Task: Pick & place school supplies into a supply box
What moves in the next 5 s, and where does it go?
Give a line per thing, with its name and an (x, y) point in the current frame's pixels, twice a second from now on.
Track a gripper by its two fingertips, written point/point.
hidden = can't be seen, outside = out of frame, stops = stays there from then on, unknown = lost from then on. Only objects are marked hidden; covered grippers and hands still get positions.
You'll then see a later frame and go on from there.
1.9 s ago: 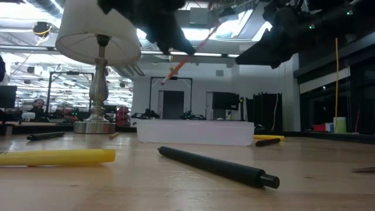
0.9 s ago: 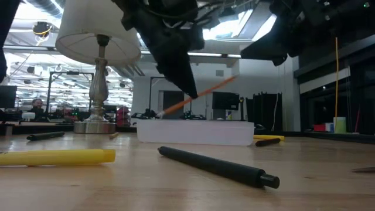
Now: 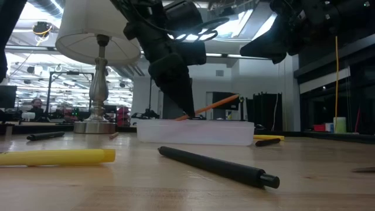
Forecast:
robot's left gripper: (191, 112)/(191, 112) (186, 111)/(185, 111) (190, 95)/(189, 94) (194, 103)/(194, 103) (193, 116)/(191, 116) (193, 127)/(192, 128) (188, 131)/(187, 132) (177, 135)/(176, 135) (184, 128)/(183, 128) (178, 117)/(177, 118) (169, 71)/(168, 71)
robot's right gripper: (241, 52)/(240, 53) (238, 51)/(238, 52) (233, 52)/(233, 53) stops

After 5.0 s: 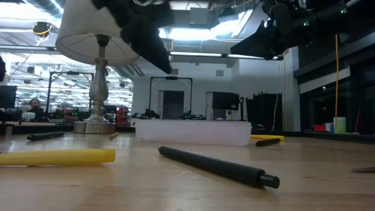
robot's left gripper: (169, 71)/(168, 71) (145, 58)/(145, 58) (139, 58)/(139, 58) (142, 51)/(142, 51) stops
robot's right gripper: (231, 50)/(231, 51) (231, 52)/(231, 53) (232, 58)/(232, 59) (237, 75)/(238, 76) (247, 88)/(248, 89) (254, 94)/(258, 95) (254, 112)/(256, 112) (253, 129)/(256, 128) (253, 136)/(255, 135) (254, 138)/(256, 138) (255, 138)/(256, 138)

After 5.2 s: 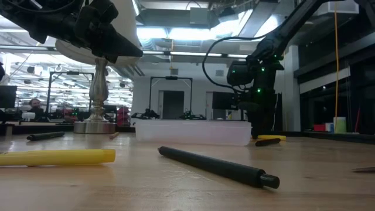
yellow highlighter: (258, 137) (265, 123) (252, 80) (243, 63) (238, 56) (238, 49) (236, 46) (216, 63) (200, 87) (206, 99) (210, 106)
robot's right gripper: (257, 139)/(258, 138) (262, 123)/(263, 123) (249, 76)/(249, 77) (232, 56)/(232, 58) (232, 47)/(232, 49) (232, 40)/(232, 42) (231, 39)/(231, 41) (211, 53)/(212, 55) (192, 85)/(193, 86) (197, 95)/(198, 96) (202, 102)/(203, 103)

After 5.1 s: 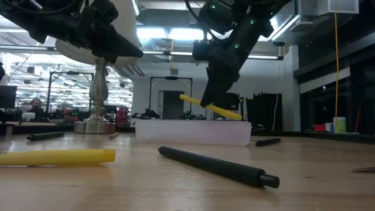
yellow highlighter: (211, 107) (210, 122) (211, 124) hidden hidden hidden hidden hidden hidden hidden hidden
robot's left gripper: (142, 54)/(142, 53) (142, 54)/(142, 53) (142, 53)/(142, 53) (142, 53)/(142, 53) (140, 57)/(140, 57) (136, 70)/(136, 70) (136, 67)/(136, 67) (121, 66)/(121, 66) (113, 72)/(113, 72) (113, 80)/(114, 80) (107, 104)/(115, 103)
robot's right gripper: (203, 105)/(203, 106) (201, 120)/(202, 120) (202, 122)/(202, 122) (201, 115)/(202, 117) (198, 87)/(198, 88) (197, 86)/(197, 86) (217, 64)/(217, 64) (218, 68)/(218, 69) (219, 73)/(219, 73) stops

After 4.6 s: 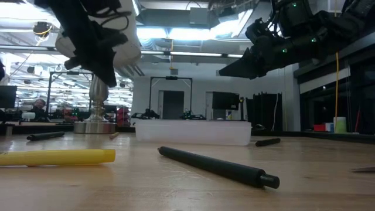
robot's left gripper: (113, 85)/(115, 85) (106, 107)/(114, 107) (115, 122)/(124, 120) (113, 126)/(123, 125) (113, 126)/(122, 125) (111, 133)/(121, 132) (108, 135)/(117, 135) (107, 136)/(114, 137) (109, 136)/(111, 137) (109, 137)/(110, 137) (113, 136)/(114, 136)
robot's right gripper: (219, 73)/(219, 73) (219, 72)/(219, 72) (220, 73)/(220, 73) (220, 74)/(220, 74) (220, 76)/(220, 76) (221, 77)/(221, 77) (221, 77)/(221, 77) (221, 77)/(221, 77) (221, 77)/(221, 77) (222, 80)/(222, 80) (222, 80)/(222, 80)

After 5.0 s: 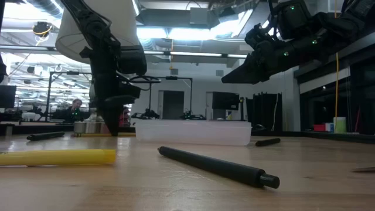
yellow pencil: (108, 135) (108, 135) (110, 131) (117, 111) (129, 92) (144, 71) (163, 43) (163, 54) (166, 67) (180, 87) (195, 108)
robot's left gripper: (113, 136)/(114, 136) (113, 136)/(114, 136) (115, 129)/(116, 129) (123, 109)/(124, 109) (135, 89)/(135, 89) (150, 66)/(150, 66) (166, 39)/(166, 38) (166, 41)/(166, 40) (174, 58)/(174, 58) (191, 83)/(191, 83) (195, 106)/(195, 106)
robot's right gripper: (222, 80)/(222, 80) (222, 80)/(222, 80) (222, 80)/(222, 80) (222, 80)/(222, 80) (222, 80)/(222, 81) (222, 80)/(222, 80) (221, 76)/(221, 76) (222, 72)/(222, 72) (222, 71)/(222, 72) (234, 39)/(233, 41) (236, 29)/(235, 31)

